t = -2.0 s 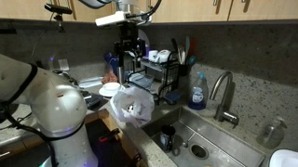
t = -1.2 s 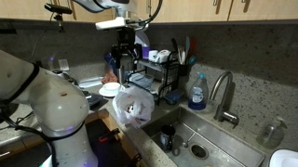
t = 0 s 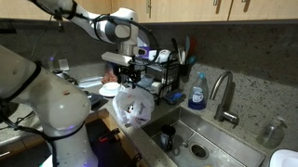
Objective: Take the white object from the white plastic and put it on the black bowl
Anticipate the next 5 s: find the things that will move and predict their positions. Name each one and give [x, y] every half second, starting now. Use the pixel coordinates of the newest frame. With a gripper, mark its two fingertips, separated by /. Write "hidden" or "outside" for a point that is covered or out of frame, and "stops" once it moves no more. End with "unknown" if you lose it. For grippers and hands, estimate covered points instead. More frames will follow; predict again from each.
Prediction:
white plastic bag: [133, 106] [133, 106] [133, 107] [133, 107] [134, 107] [135, 108] [133, 108] [132, 108] [127, 109] stops
gripper: [134, 88]/[121, 83] [134, 88]/[121, 83] [133, 91]/[120, 86] [128, 97]/[117, 89] [126, 101]/[120, 95] [129, 98]/[126, 95] [132, 100]/[126, 95] [122, 106]/[120, 103] [110, 111]/[109, 110] [110, 115]/[109, 114] [120, 110]/[117, 108]

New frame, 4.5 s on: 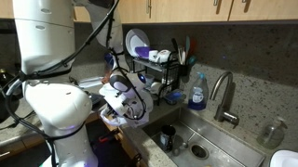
gripper: [110, 115]/[109, 114] [119, 111]/[117, 108] [120, 104]/[118, 102] [121, 104]/[119, 102] [126, 104]/[125, 104] [127, 104]/[127, 104] [122, 108]/[122, 108] [117, 110]/[117, 110] [120, 111]/[120, 111] [129, 109]/[123, 104] [126, 110]/[118, 104]

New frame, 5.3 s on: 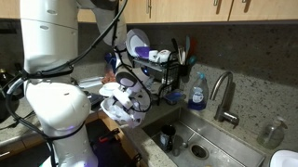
white plastic bag: [126, 109] [124, 110] [124, 110] [126, 110] [127, 108] [130, 108] [130, 108] [128, 108] [129, 108] [130, 108] [132, 108]
gripper: [122, 112]/[115, 105] [119, 116]/[111, 108] [120, 117]/[113, 109] [125, 115]/[117, 107] [131, 114]/[123, 106] [131, 110]/[125, 102] [133, 108]/[126, 100] [132, 114]/[126, 106] [131, 116]/[127, 112] [133, 112]/[132, 112] [136, 108]/[135, 107]

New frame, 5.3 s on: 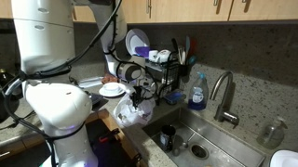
gripper: [137, 107]/[135, 105] [136, 106]/[136, 106] [136, 108]/[136, 108] [137, 110]/[136, 109] [140, 111]/[138, 110] [139, 111]/[139, 111] [140, 110]/[140, 110] [141, 101]/[141, 101] [140, 100]/[140, 100] [140, 103]/[140, 103] [140, 109]/[139, 108]

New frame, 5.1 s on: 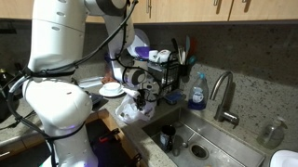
white plastic bag: [136, 107] [137, 106] [136, 106] [137, 105] [134, 101] [132, 101] [133, 105] [132, 105] [133, 106] [136, 107] [136, 107]
small white object: hidden hidden hidden hidden hidden hidden [132, 104] [127, 100] [117, 94] [108, 92] [104, 89]
gripper: [141, 109]/[139, 108] [144, 112]/[139, 108] [142, 110]/[142, 110] [143, 106]/[143, 105] [142, 102]/[141, 101] [135, 102]/[135, 102] [133, 104]/[133, 104] [128, 100]/[128, 100] [118, 94]/[117, 93] [109, 92]/[109, 92] [105, 88]/[105, 88]

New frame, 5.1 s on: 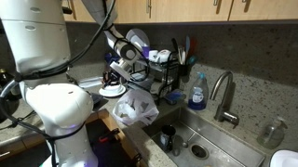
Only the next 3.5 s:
small white object: [103, 89] [97, 90] [95, 90] [93, 90] hidden hidden hidden hidden
gripper: [104, 88]/[104, 88] [95, 90]/[95, 90] [94, 90]/[94, 90] [92, 92]/[92, 91] [90, 92]/[90, 92] [91, 94]/[91, 94] [94, 94]/[89, 93] [98, 92]/[87, 89]

